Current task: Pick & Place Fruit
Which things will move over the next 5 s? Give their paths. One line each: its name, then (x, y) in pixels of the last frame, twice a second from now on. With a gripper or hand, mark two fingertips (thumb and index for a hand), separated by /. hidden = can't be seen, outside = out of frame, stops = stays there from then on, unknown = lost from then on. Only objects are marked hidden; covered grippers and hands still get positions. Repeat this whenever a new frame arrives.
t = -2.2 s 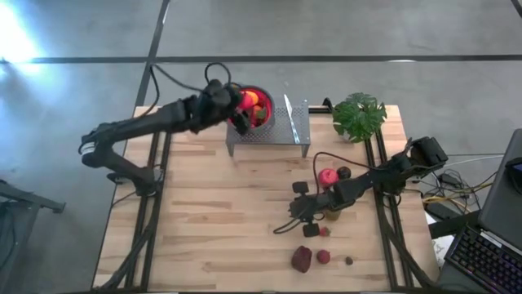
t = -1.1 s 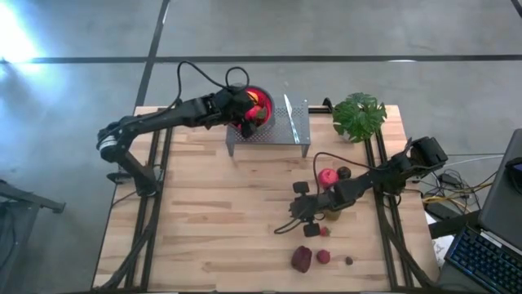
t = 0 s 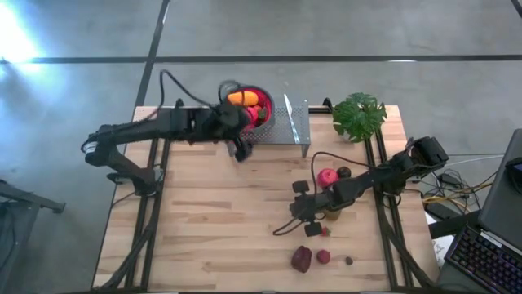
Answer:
red strawberry: (324, 232) hidden hidden hidden hidden hidden hidden (314, 226) (310, 213) (308, 212) hidden
robot's left gripper: (247, 118)/(257, 139) (265, 173)/(267, 198) (263, 195)/(260, 222) (263, 195)/(260, 222) (263, 195)/(260, 222) (263, 195)/(261, 222) (263, 194)/(261, 221) (264, 192)/(263, 216) (289, 198)/(285, 211) (306, 202)/(300, 210) (312, 206)/(305, 213)
robot's right gripper: (292, 216)/(290, 211) (312, 222)/(311, 215) (323, 238)/(323, 230) (326, 237)/(327, 228) (324, 240)/(325, 227) (323, 239)/(323, 229) (319, 237)/(319, 230) (313, 233)/(313, 225) (308, 217)/(307, 209) stops

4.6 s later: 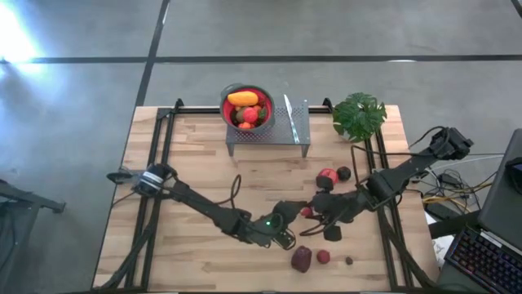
red strawberry: (308, 212) hidden hidden hidden hidden (282, 166) (263, 132) (241, 101) (237, 105) (234, 108) hidden
human hand: outside outside outside outside outside outside outside outside (39, 105)/(41, 117) (48, 70)/(41, 79) outside
robot's left gripper: (306, 202)/(300, 210) (312, 208)/(306, 214) (314, 207)/(308, 212) (312, 208)/(310, 210) (312, 208)/(310, 211) (302, 190)/(302, 195) (261, 106)/(267, 115) (240, 98)/(245, 103) (236, 104)/(242, 110) (233, 105)/(241, 114) (241, 106)/(248, 115)
robot's right gripper: (306, 217)/(305, 209) (305, 217)/(304, 209) (305, 217)/(304, 209) (306, 218)/(304, 209) (305, 218)/(304, 208) (317, 207)/(316, 189) (318, 196)/(319, 180) (320, 194)/(321, 179) (320, 194)/(321, 178) (320, 193)/(321, 179) (326, 192)/(328, 178)

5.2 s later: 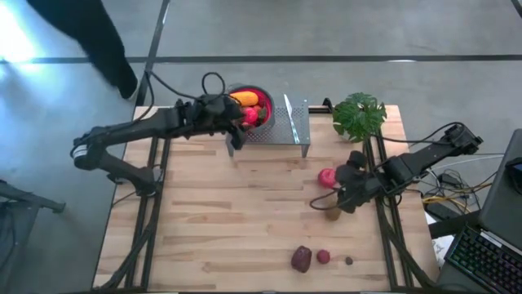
robot's left gripper: (245, 114)/(252, 124) (257, 141)/(261, 153) (258, 145)/(262, 157) (258, 145)/(262, 157) (258, 145)/(262, 157) (258, 145)/(262, 157) (258, 145)/(262, 158) (258, 145)/(262, 158) (258, 145)/(261, 158) (255, 147)/(258, 160) (251, 145)/(251, 159)
robot's right gripper: (331, 188)/(336, 173) (330, 180)/(339, 163) (329, 180)/(337, 163) (328, 184)/(336, 165) (328, 180)/(336, 162) (328, 182)/(336, 164) (327, 184)/(335, 167) (322, 184)/(330, 167) (322, 184)/(332, 168) (322, 182)/(331, 170) (315, 185)/(323, 174)

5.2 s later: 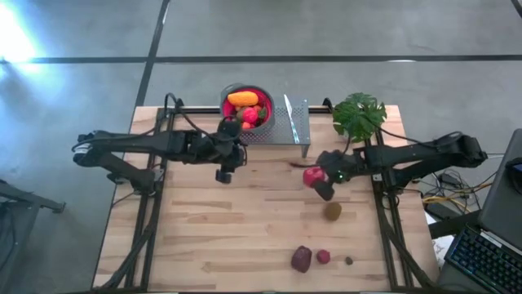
large red pomegranate: (314, 176) (306, 176) (296, 152) (286, 112) (266, 102) (263, 106) (262, 103) stops
robot's left gripper: (247, 145)/(245, 158) (253, 155)/(253, 168) (262, 166)/(262, 179) (261, 180)/(260, 192) (260, 185)/(259, 197) stops
robot's right gripper: (311, 186)/(318, 173) (305, 186)/(308, 168) (294, 162)/(299, 143) (284, 120)/(289, 104) (262, 112)/(267, 97) (262, 117)/(267, 100) (263, 115)/(268, 96) (281, 131)/(283, 109) (313, 167)/(315, 145) (336, 174)/(351, 159) (337, 179)/(355, 168)

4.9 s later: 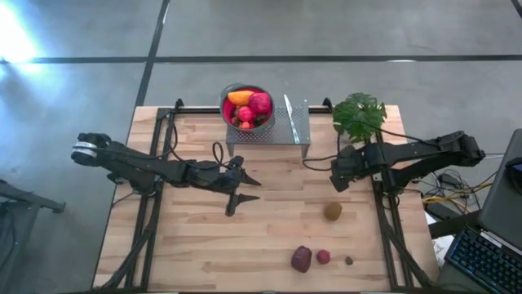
dark round fruit: hidden hidden hidden hidden hidden hidden hidden (310, 154) (287, 132) (271, 123) (261, 122)
robot's right gripper: (341, 178)/(358, 167) (337, 176)/(355, 167) (334, 178)/(352, 170) (334, 179)/(350, 172) (334, 178)/(349, 171) (336, 177)/(346, 172) (320, 178)/(328, 172) (304, 159)/(310, 151) (283, 136)/(289, 126) (259, 121)/(266, 111) (250, 128)/(257, 115)

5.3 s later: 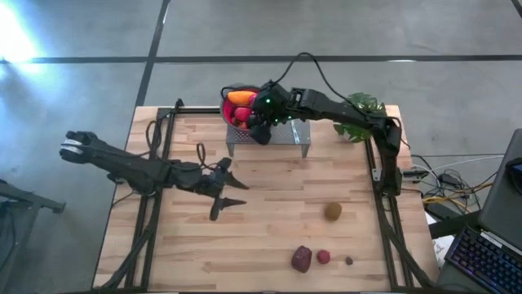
robot's right gripper: (252, 127)/(258, 115) (286, 140)/(291, 130) (317, 188)/(322, 180) (335, 207)/(344, 196) (335, 216)/(349, 199) (330, 219)/(342, 203) (326, 220)/(338, 205) (326, 221)/(336, 207) (324, 222)/(333, 209) (307, 216)/(314, 200) (286, 190)/(291, 173)

